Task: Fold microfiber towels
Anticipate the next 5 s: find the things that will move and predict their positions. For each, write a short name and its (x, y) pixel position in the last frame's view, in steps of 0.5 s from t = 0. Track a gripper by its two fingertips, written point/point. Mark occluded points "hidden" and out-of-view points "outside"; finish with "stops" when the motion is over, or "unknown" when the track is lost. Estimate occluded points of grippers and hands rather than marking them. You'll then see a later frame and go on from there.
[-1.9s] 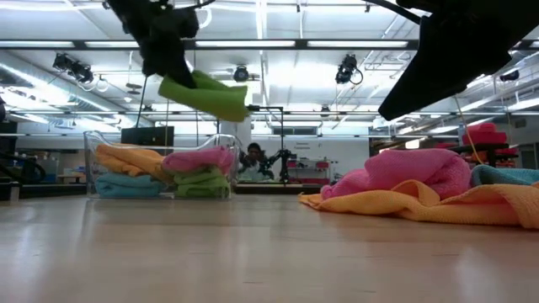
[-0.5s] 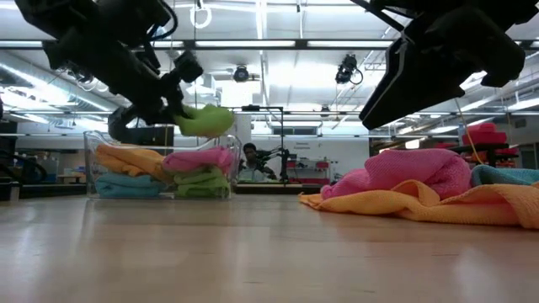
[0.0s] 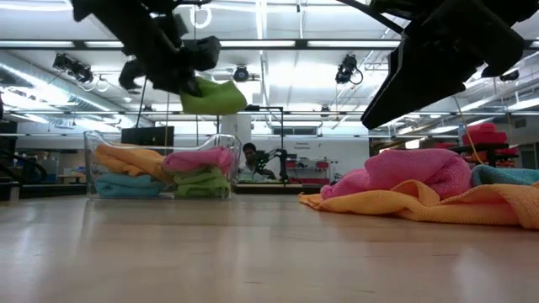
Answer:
green microfiber towel: (213, 97) (211, 121) (208, 117) (205, 128) (201, 137) (198, 148) (198, 150) (199, 148) (194, 145) (191, 140) (190, 140)
folded pink towel: (199, 160) (199, 160) (199, 160) (199, 161) (199, 161) (199, 163) (200, 166) (203, 165) (204, 163) (211, 162) (211, 162)
robot's left gripper: (196, 98)/(199, 97) (198, 109)/(200, 111) (197, 95)/(198, 98) (197, 110)/(197, 113) (198, 120)/(196, 124) (200, 144)/(195, 149) (199, 153)/(193, 160) (207, 150)/(197, 162) (212, 134)/(199, 147) (227, 92)/(221, 104) (174, 101)/(171, 107)
robot's right gripper: (364, 127)/(363, 122) (378, 128)/(375, 125) (382, 129)/(380, 126) (382, 128)/(380, 126) (384, 127)/(381, 126) (386, 124)/(383, 123) (385, 124)/(382, 123) (385, 123)/(382, 123) (383, 122)/(380, 121) (381, 121)/(378, 120) (376, 116)/(374, 116)

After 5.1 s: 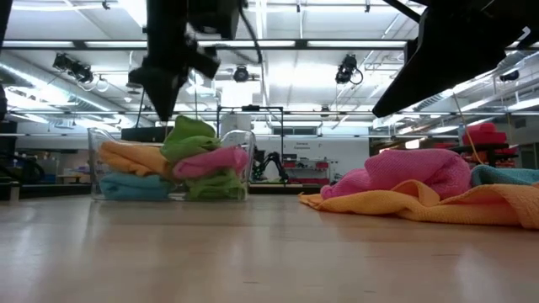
green microfiber towel: (190, 141) (198, 146) (204, 151) (202, 153) (200, 154) (200, 153) (202, 151) (205, 160) stops
folded pink towel: (211, 162) (211, 168) (211, 173) (210, 174) (209, 175) (209, 174) (209, 172) (208, 178) stops
robot's left gripper: (169, 117)/(165, 121) (214, 136)/(214, 139) (224, 156)/(222, 158) (214, 167)/(212, 169) (214, 145)/(213, 145) (215, 143)/(210, 145) (210, 135)/(204, 140) (219, 165)/(214, 168) (219, 164)/(213, 167) (219, 134)/(215, 136) (237, 92)/(233, 87)
robot's right gripper: (376, 115)/(374, 115) (377, 117)/(375, 116) (383, 116)/(379, 116) (383, 116)/(379, 116) (383, 115)/(379, 116) (381, 114)/(378, 114) (380, 114)/(378, 114) (380, 114)/(377, 113) (381, 114)/(377, 113) (381, 114)/(377, 113) (396, 128)/(386, 121)

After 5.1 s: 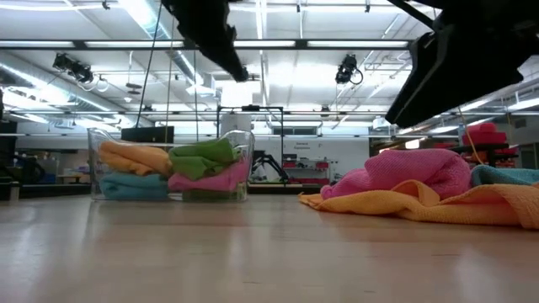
pink microfiber towel with tag: (403, 177) (403, 177) (403, 177) (403, 177) (403, 177) (403, 177) (407, 177) (375, 137) (319, 91) (319, 86) (311, 84)
robot's left gripper: (243, 81)/(240, 75) (236, 74)/(235, 69) (233, 66)/(231, 64) (233, 102)/(230, 103) (223, 150)/(222, 150) (209, 105)/(208, 105) (209, 109)/(209, 109) (209, 113)/(208, 113) (212, 106)/(211, 105) (232, 88)/(228, 75) (245, 101)/(246, 84)
robot's right gripper: (396, 128)/(386, 122) (352, 89)/(351, 89) (366, 138)/(360, 138) (353, 146)/(345, 145) (344, 157)/(337, 157) (349, 174)/(341, 175) (372, 181)/(371, 181) (326, 65)/(326, 65) outside outside outside

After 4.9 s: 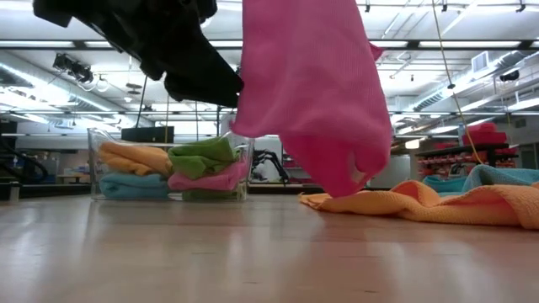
pink microfiber towel with tag: (314, 84) (304, 84) (306, 85) (295, 80) (296, 83) (307, 129) (282, 161) (260, 177) (252, 189) (248, 194) (248, 194)
robot's left gripper: (241, 103)/(242, 87) (238, 112)/(234, 97) (232, 101)/(232, 100) (186, 6)/(185, 5) outside outside outside (124, 99)/(123, 99) (132, 105)/(132, 105) (108, 104)/(108, 104) (127, 100)/(126, 100)
robot's right gripper: outside outside outside outside outside outside (341, 21)/(341, 22) (309, 115)/(309, 116) (317, 129)/(317, 131) (292, 50)/(278, 65) (218, 112)/(217, 127)

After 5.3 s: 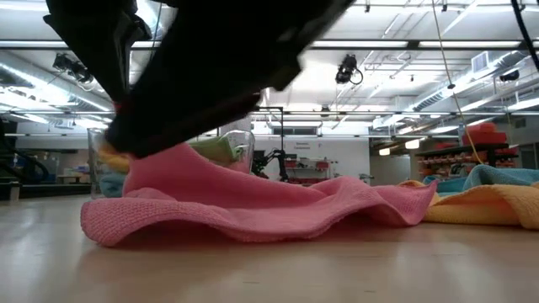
pink microfiber towel with tag: (248, 194) (248, 195) (224, 149) (198, 122) (224, 158) (291, 167) (299, 211) (300, 213) stops
robot's left gripper: (125, 101)/(123, 101) (124, 102)/(122, 102) (122, 102)/(121, 102) outside (63, 95)/(62, 95) (153, 101)/(152, 101) (173, 145)/(173, 145) (197, 147)/(197, 149) (154, 134)/(142, 138) (156, 161)/(123, 176) (143, 189)/(114, 207)
robot's right gripper: (115, 146)/(135, 153) (113, 213)/(132, 203) (129, 152)/(130, 153) outside (164, 5)/(163, 11) (314, 57)/(312, 59) (372, 168)/(370, 168) (403, 192)/(392, 191) (457, 138)/(423, 147) (403, 81)/(362, 101) (390, 81)/(356, 101)

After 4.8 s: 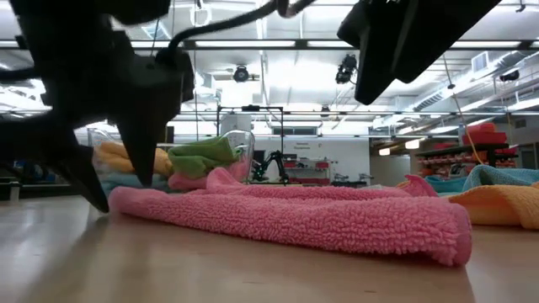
pink microfiber towel with tag: (300, 216) (298, 217) (250, 216) (232, 217) (227, 218) (227, 220) (226, 221) (224, 222) (245, 206) (257, 214) (263, 235)
robot's left gripper: (148, 184)/(109, 208) (132, 195)/(130, 197) (41, 176)/(37, 177) outside outside outside outside outside outside outside outside
robot's right gripper: (397, 82)/(361, 102) (383, 82)/(352, 100) outside/(346, 36) (438, 190)/(374, 166) (426, 206)/(389, 183) (435, 197)/(393, 161) (432, 231)/(391, 192) (405, 221)/(372, 193) (401, 165)/(397, 162) (509, 210)/(498, 207) outside/(510, 237)

